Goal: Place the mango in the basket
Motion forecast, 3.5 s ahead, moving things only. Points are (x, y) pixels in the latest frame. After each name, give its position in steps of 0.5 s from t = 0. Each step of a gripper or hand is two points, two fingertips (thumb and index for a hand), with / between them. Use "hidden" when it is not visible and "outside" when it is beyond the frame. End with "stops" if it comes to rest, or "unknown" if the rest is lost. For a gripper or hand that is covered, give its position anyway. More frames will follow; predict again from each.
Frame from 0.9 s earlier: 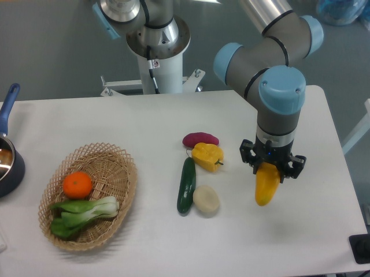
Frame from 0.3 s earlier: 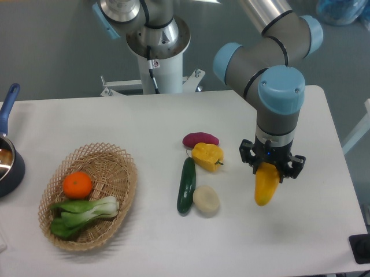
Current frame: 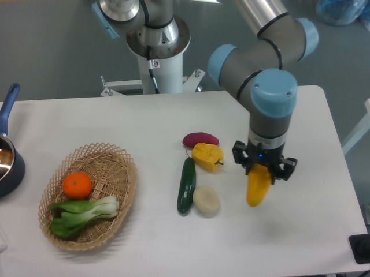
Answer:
yellow mango: (258, 184) (188, 184) (131, 184) (120, 183) (109, 181) stops
human hand: outside outside outside outside outside outside (79, 270)/(83, 248) (78, 258)/(80, 242)
gripper: (280, 180)/(256, 173) (221, 182)/(201, 173) (122, 190)/(108, 177) (103, 188)/(86, 171) (107, 189)/(87, 173) (164, 189)/(135, 180) (223, 178)/(191, 170) (267, 156)/(236, 147)

